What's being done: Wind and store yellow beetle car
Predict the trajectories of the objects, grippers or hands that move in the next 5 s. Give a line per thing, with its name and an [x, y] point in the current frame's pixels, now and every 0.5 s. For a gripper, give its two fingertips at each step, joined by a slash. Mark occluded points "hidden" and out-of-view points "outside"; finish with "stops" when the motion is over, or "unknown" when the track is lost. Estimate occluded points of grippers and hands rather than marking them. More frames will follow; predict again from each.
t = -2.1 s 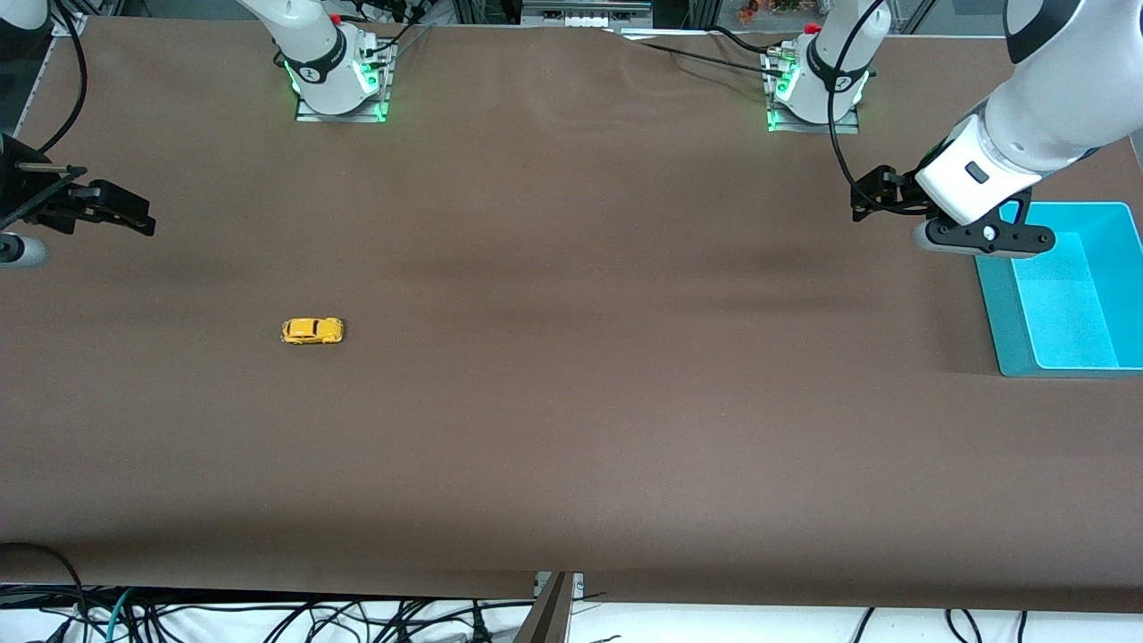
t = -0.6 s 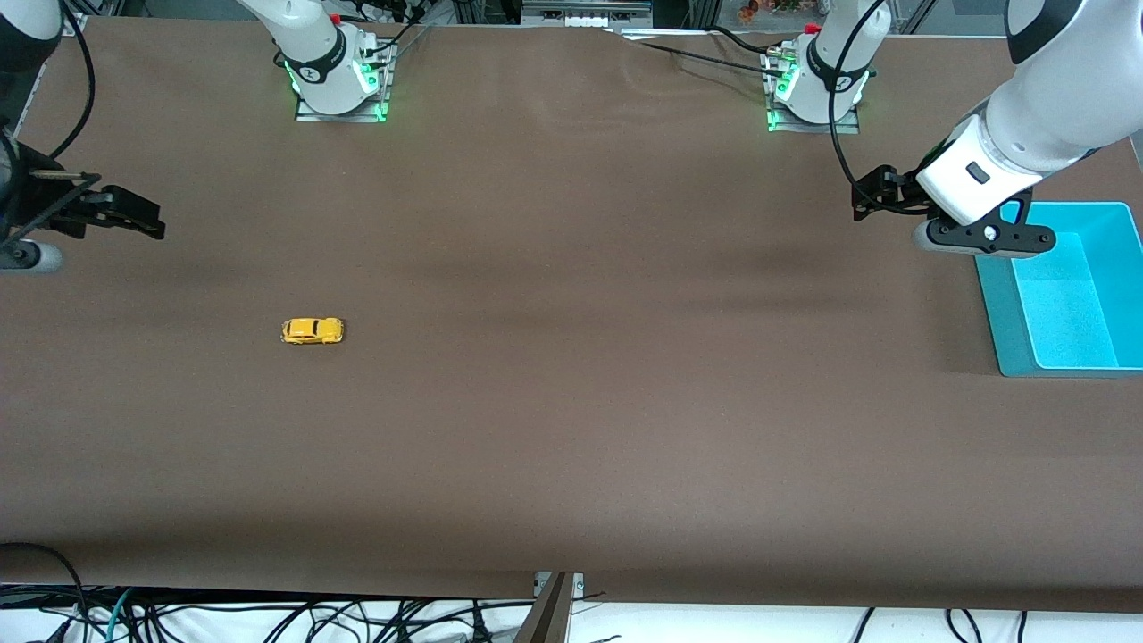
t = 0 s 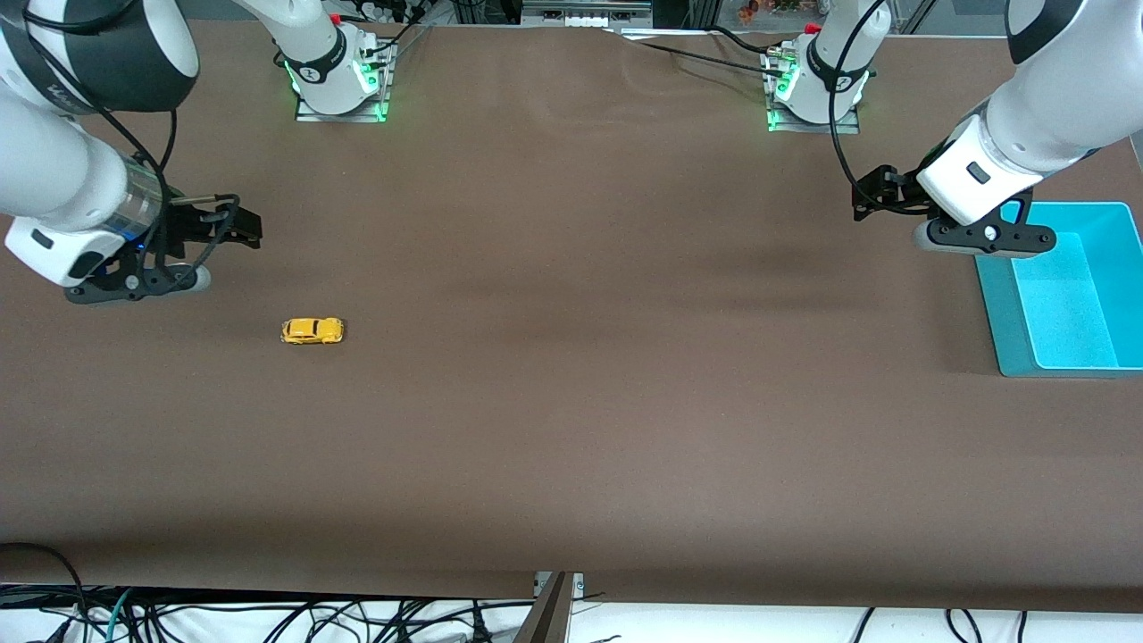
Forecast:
yellow toy beetle car: [312, 330] [312, 330] [312, 330] [312, 330] [312, 330] [312, 330] [312, 330] [308, 327] [262, 325] [246, 325] [293, 325]
robot's right gripper: [184, 250]/[252, 241] [193, 286]/[248, 248] [246, 325]/[274, 275] [285, 335]/[298, 286] [289, 339]/[296, 293] [297, 343]/[303, 299] [303, 338]/[307, 308] [304, 333]/[307, 315] [253, 332]/[256, 314] [230, 332]/[233, 314] [232, 345]/[237, 307]

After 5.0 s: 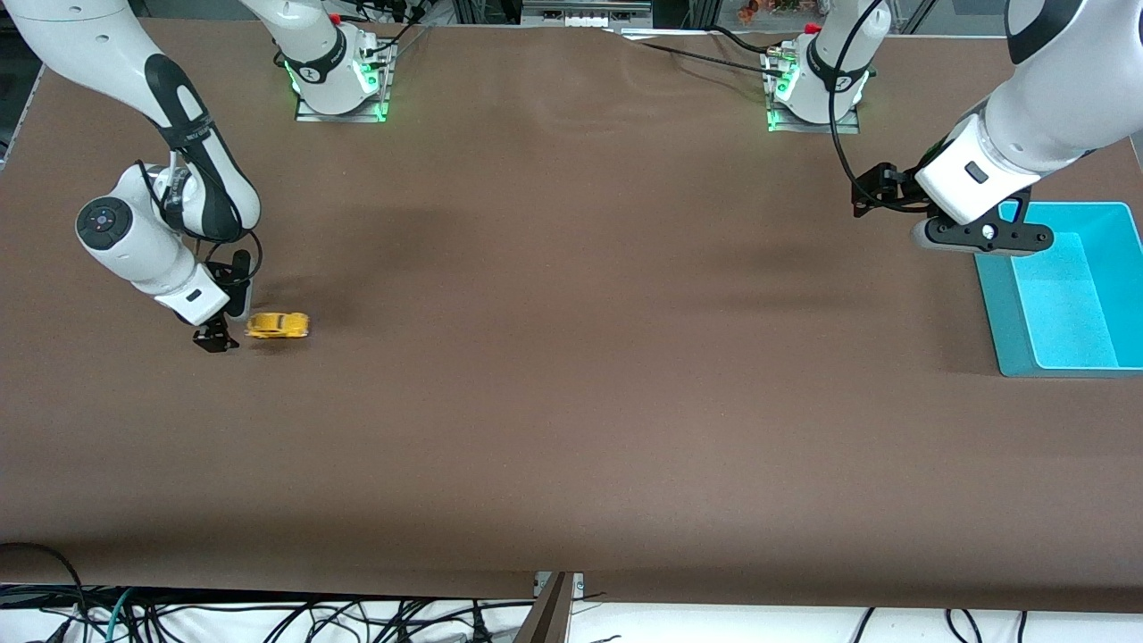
yellow toy beetle car: [277, 325] [458, 325] [622, 322] [781, 319] [908, 316] [931, 314] stops
robot's left gripper: [858, 209]/[926, 215] [858, 209]/[926, 215] [859, 208]/[926, 214] [859, 206]/[926, 211] [859, 206]/[926, 211] [860, 206]/[927, 211] [896, 210]/[962, 220] [930, 212]/[991, 233] [986, 213]/[1032, 250] [954, 267]/[981, 309] [944, 279]/[964, 322]
robot's right gripper: [233, 344]/[237, 308] [230, 354]/[235, 311] [232, 355]/[242, 312] [230, 371]/[249, 325] [284, 367]/[314, 325] [300, 342]/[349, 313] [249, 306]/[310, 289] [123, 283]/[196, 274] [26, 240]/[105, 240] [28, 225]/[103, 228] [35, 226]/[110, 228]

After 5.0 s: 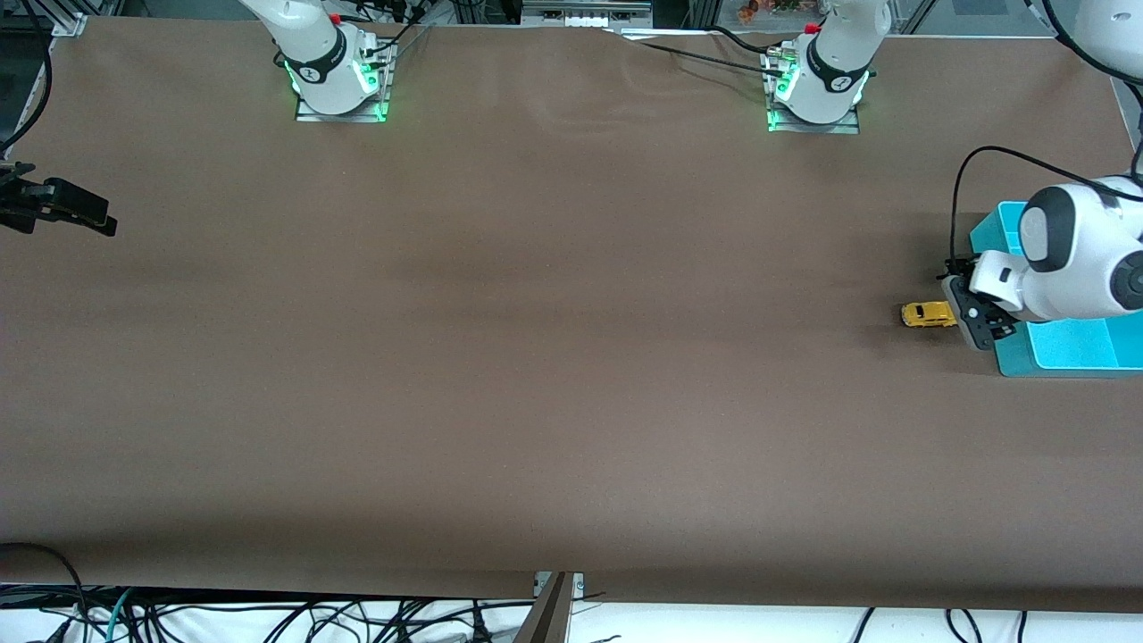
yellow toy beetle car: [931, 314] [931, 314] [932, 312] [926, 303] [947, 300] [978, 289] [1024, 270] [1049, 262] [1061, 261] [1056, 267] [1045, 268]
robot's left gripper: [942, 279]/[962, 322] [927, 279]/[945, 321] [926, 283]/[944, 320] [924, 292]/[933, 312] [933, 294]/[942, 315] [982, 277]/[989, 301] [1034, 258]/[1038, 283] [1058, 252]/[1061, 276] [1075, 250]/[1079, 274] [1062, 258]/[1066, 280] [1058, 252]/[1064, 283]

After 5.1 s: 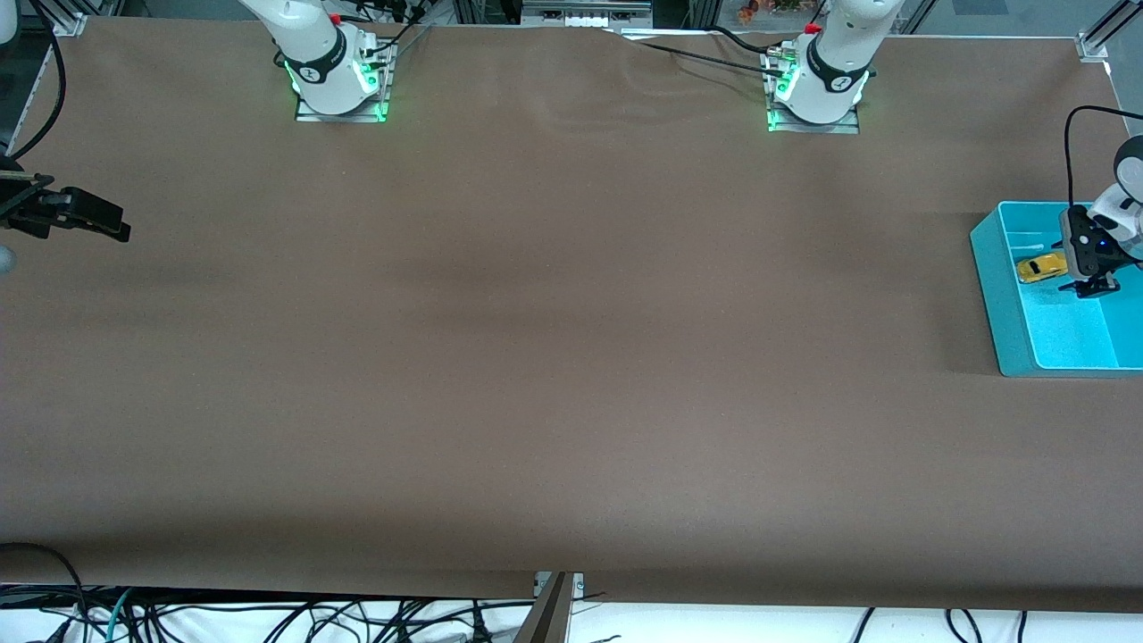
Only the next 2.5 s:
robot's left gripper: [1059, 250]/[1067, 287] [1074, 233]/[1089, 282] [994, 225]/[1030, 272] [941, 224]/[994, 262] [953, 218]/[1025, 233] [920, 233]/[988, 240]

